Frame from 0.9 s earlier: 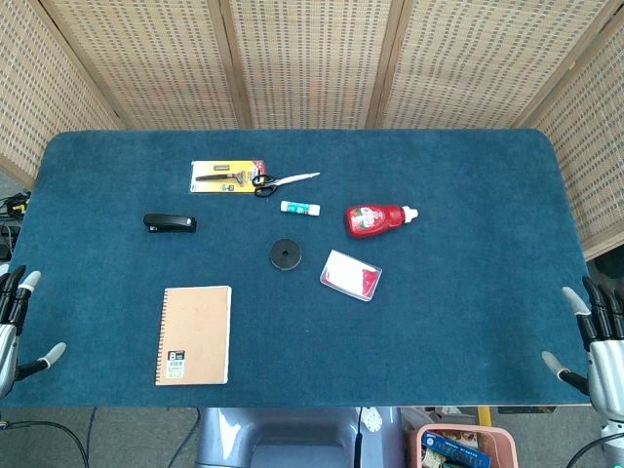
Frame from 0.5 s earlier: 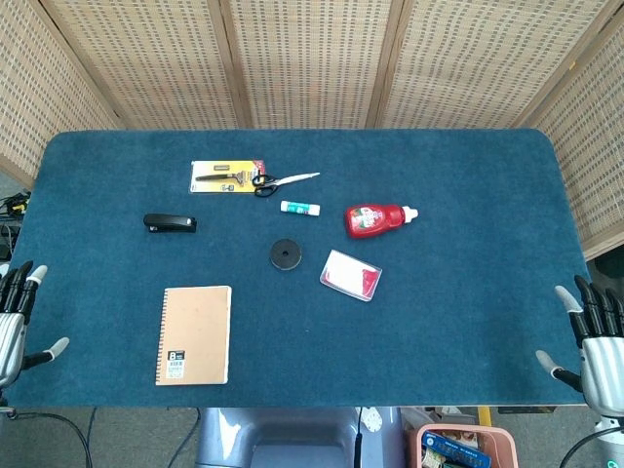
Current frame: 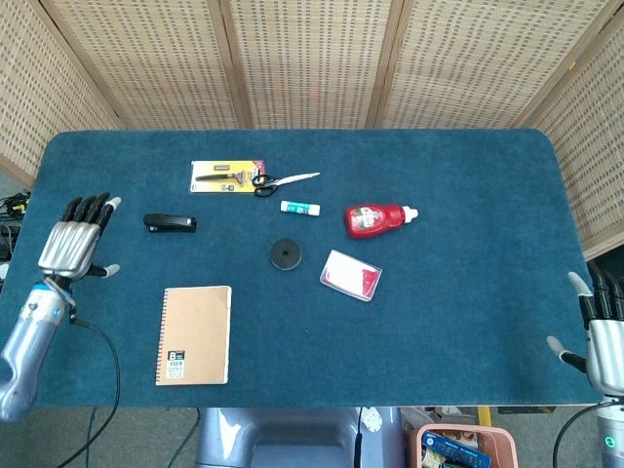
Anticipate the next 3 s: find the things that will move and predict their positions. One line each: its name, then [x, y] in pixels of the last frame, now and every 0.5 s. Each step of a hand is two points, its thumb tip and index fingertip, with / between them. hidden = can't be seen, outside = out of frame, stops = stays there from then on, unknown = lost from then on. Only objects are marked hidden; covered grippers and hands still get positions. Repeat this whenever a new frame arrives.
black stapler: [170, 223] [170, 223] [170, 223] [177, 221] [180, 245] [180, 283] [179, 303]
left hand: [118, 266]/[119, 199] [154, 229]/[161, 177] [183, 235]/[188, 205] [188, 233]/[197, 205] [188, 260]/[202, 236] [188, 298]/[205, 277] [190, 318]/[207, 297]
right hand: [549, 338]/[570, 274] [564, 331]/[590, 269] [566, 331]/[593, 268] [567, 332]/[595, 269] [562, 335]/[589, 271] stops

